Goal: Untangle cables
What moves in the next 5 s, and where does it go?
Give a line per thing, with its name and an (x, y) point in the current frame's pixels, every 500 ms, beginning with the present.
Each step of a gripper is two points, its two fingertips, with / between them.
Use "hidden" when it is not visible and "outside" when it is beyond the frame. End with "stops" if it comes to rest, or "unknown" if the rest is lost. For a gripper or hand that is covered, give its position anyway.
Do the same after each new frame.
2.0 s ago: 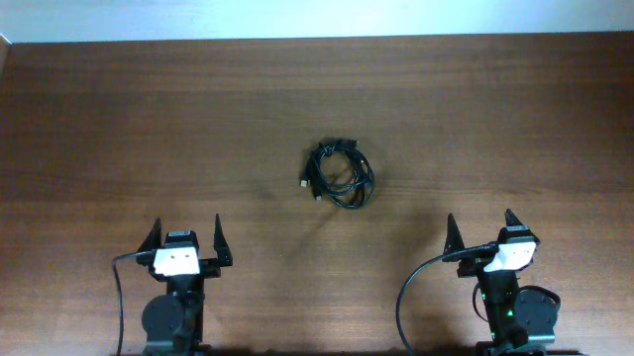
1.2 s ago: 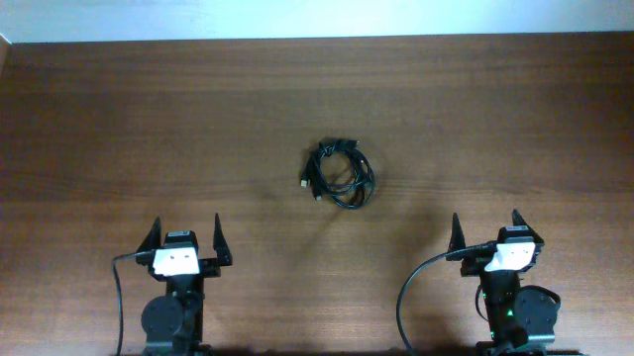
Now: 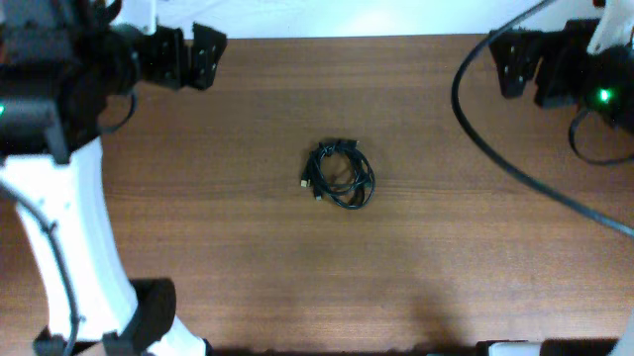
short black cable: (340, 173) (340, 173) (340, 173) (340, 173) (340, 173) (340, 173) (340, 173) (340, 173) (340, 173) (340, 166) (339, 133)
long black cable with large plug: (339, 173) (339, 173) (339, 173) (339, 173) (339, 173) (339, 173) (339, 173) (339, 173) (339, 173) (339, 166) (339, 133)
long black cable with small plugs: (339, 174) (339, 174) (339, 174) (339, 174) (339, 174) (339, 174) (339, 174) (339, 174) (339, 174) (339, 167) (339, 134)
robot's left gripper: (164, 22)/(227, 38) (193, 25)/(246, 33) outside/(281, 3) outside (133, 92)/(196, 96) (257, 99)/(298, 114) (285, 145)/(321, 160) (266, 159)/(307, 159) (278, 138)/(323, 135) (293, 160)/(336, 156) (314, 160)/(314, 160)
robot's right gripper: (490, 35)/(562, 23) (448, 67)/(495, 60) (459, 8)/outside (501, 25)/(562, 11) (481, 72)/(534, 60) (460, 81)/(511, 64) (462, 83)/(513, 65) (461, 86)/(513, 69) (461, 91)/(512, 73) stops

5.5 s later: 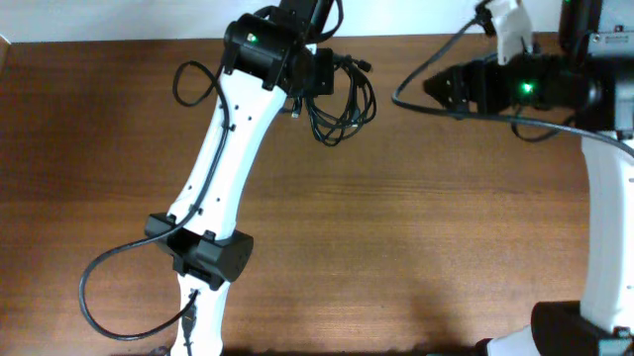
short black cable: (339, 99) (329, 77) (326, 72) (230, 53) (266, 56) (292, 61) (299, 74) (186, 70) (227, 68) (394, 170) (393, 190)
long black cable with large plug: (339, 99) (329, 77) (326, 72) (230, 53) (266, 56) (292, 61) (299, 74) (186, 70) (227, 68) (394, 174) (391, 191)
long black cable with small plugs: (339, 100) (329, 78) (326, 73) (230, 54) (266, 57) (292, 62) (299, 75) (186, 71) (227, 69) (394, 175) (391, 192)
robot's left gripper: (310, 80)/(311, 80) (296, 59)/(297, 59) (292, 55)/(293, 55) (227, 39)/(228, 39) (211, 42)/(212, 41) (257, 43)/(258, 42) (268, 51)/(269, 51) (248, 57)/(249, 57) (181, 52)/(182, 52) (378, 131)/(378, 131) (367, 125)/(391, 165)
robot's right gripper: (421, 82)/(459, 63) (348, 84)/(371, 58) (349, 79)/(354, 74) (437, 60)/(437, 60) (508, 63)/(508, 63) (332, 89)/(372, 62) (314, 83)/(335, 67) (395, 52)/(395, 52) (520, 51)/(520, 51) (532, 42)/(532, 42) (500, 48)/(564, 44)

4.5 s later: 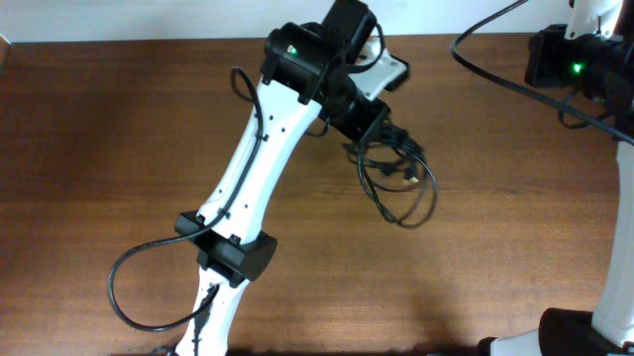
short black cable: (394, 170) (393, 190) (392, 189) (391, 182) (391, 183) (385, 193) (400, 153) (417, 129) (424, 133) (312, 85) (339, 92)
long black cable with large plug: (394, 174) (391, 191) (390, 189) (389, 182) (389, 183) (383, 193) (393, 153) (406, 128) (412, 131) (306, 84) (333, 91)
long black cable with small plugs: (394, 175) (391, 192) (390, 190) (389, 183) (389, 184) (383, 194) (393, 154) (406, 129) (412, 132) (304, 85) (331, 92)
robot's left gripper: (378, 131)/(378, 131) (367, 125)/(391, 165) (291, 19)/(353, 66) (267, 23)/(333, 67) (264, 32)/(330, 76) (264, 33)/(330, 76) (298, 38)/(355, 79) (376, 75)/(414, 112) (412, 83)/(438, 120) (354, 82)/(355, 82) (287, 73)/(288, 73)
robot's right gripper: (532, 42)/(532, 42) (500, 48)/(564, 44) (452, 92)/(503, 107) (423, 162)/(456, 127) (405, 198)/(423, 162) (407, 193)/(407, 193) (408, 111)/(408, 111) (420, 101)/(420, 101) (432, 104)/(432, 104) (483, 90)/(484, 90) (525, 87)/(525, 87)

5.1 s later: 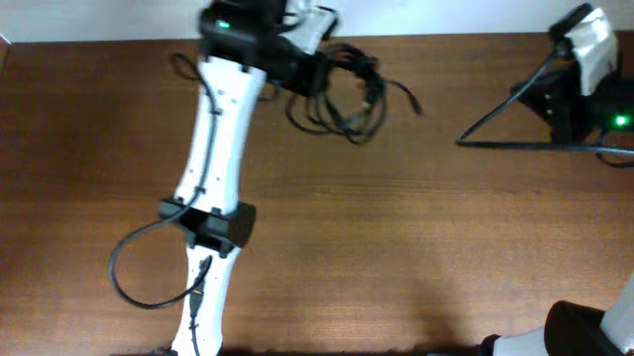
short black cable: (352, 96) (379, 106) (392, 125) (396, 149) (400, 174) (401, 184) stops
long black cable with large plug: (346, 95) (370, 106) (383, 125) (390, 150) (397, 175) (399, 185) stops
long black cable with small plugs: (343, 96) (367, 106) (381, 125) (388, 150) (394, 175) (397, 185) stops
robot's left gripper: (325, 81)/(326, 82) (365, 83)/(366, 83) (368, 101)/(368, 102) (372, 112)/(409, 138) (241, 21)/(322, 57) (246, 37)/(320, 70) (241, 37)/(316, 68) (240, 36)/(315, 68) (246, 41)/(318, 72) stops
robot's right gripper: (512, 91)/(512, 90) (426, 121)/(448, 83) (477, 68)/(528, 41) (476, 70)/(526, 49) (465, 83)/(510, 115) outside (577, 105)/(623, 145) (460, 97)/(460, 141) (395, 112)/(435, 96) (419, 207)/(420, 160) (422, 157)/(432, 121)

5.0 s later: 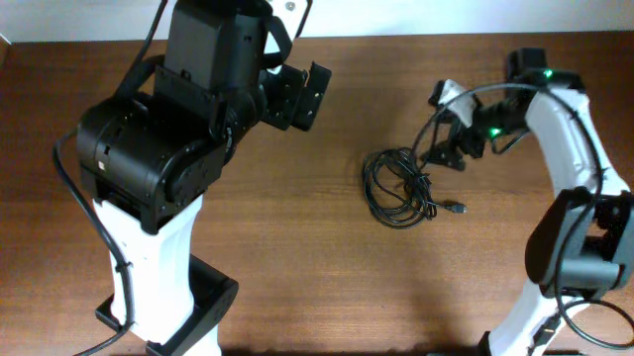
short black cable: (401, 188) (401, 188) (401, 188) (401, 188) (401, 187) (403, 176) (417, 140) (427, 142) (388, 130) (321, 126) (332, 163)
long black cable with large plug: (399, 189) (399, 189) (399, 189) (399, 189) (399, 189) (399, 179) (405, 142) (413, 143) (369, 124) (297, 92) (309, 89)
long black cable with small plugs: (397, 189) (397, 189) (397, 189) (397, 189) (397, 188) (399, 178) (405, 140) (413, 141) (369, 122) (294, 93) (300, 93)
robot's left gripper: (245, 41)/(317, 72) (245, 41)/(317, 72) (245, 40)/(317, 71) (245, 41)/(317, 72) (245, 41)/(317, 72) (247, 43)/(319, 74) (355, 71)/(399, 107) (402, 84)/(427, 127) (417, 102)/(417, 102) (193, 60)/(193, 60) (291, 17)/(291, 17)
robot's right gripper: (422, 157)/(432, 121) (465, 184)/(461, 141) (433, 186)/(427, 147) (426, 188)/(426, 152) (422, 190)/(422, 173) (421, 147)/(421, 147) (436, 113)/(436, 113) (440, 113)/(440, 113) (459, 125)/(459, 125) (566, 101)/(566, 101) (480, 95)/(480, 95)

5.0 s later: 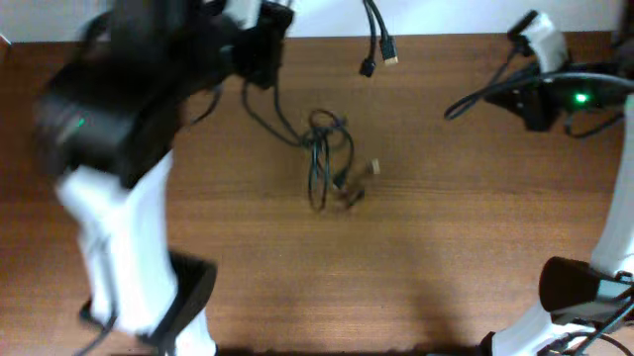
short black cable: (332, 163) (269, 163) (269, 190) (274, 197) (353, 168) (494, 107) (520, 133) (547, 159) (563, 174) stops
long black cable with large plug: (309, 89) (260, 99) (254, 105) (243, 110) (241, 138) (255, 168) (273, 166) (291, 165) (302, 164) stops
long black cable with small plugs: (300, 93) (252, 101) (245, 107) (234, 112) (236, 137) (254, 162) (270, 163) (286, 163) (295, 163) stops
robot's left gripper: (291, 17)/(291, 17) (253, 15)/(253, 15) (250, 13)/(250, 13) (234, 6)/(234, 6) (196, 22)/(196, 22) outside (43, 104)/(44, 104) (271, 9)/(272, 9) (266, 33)/(322, 45) (227, 52)/(294, 70) (238, 55)/(303, 75)
robot's right gripper: (480, 95)/(480, 95) (324, 158)/(334, 110) (281, 195)/(285, 148) (260, 192)/(260, 189) (350, 104)/(350, 104) outside (620, 37)/(620, 37) (506, 59)/(506, 59) (551, 61)/(573, 66) (538, 119)/(551, 160) (484, 119)/(502, 157)

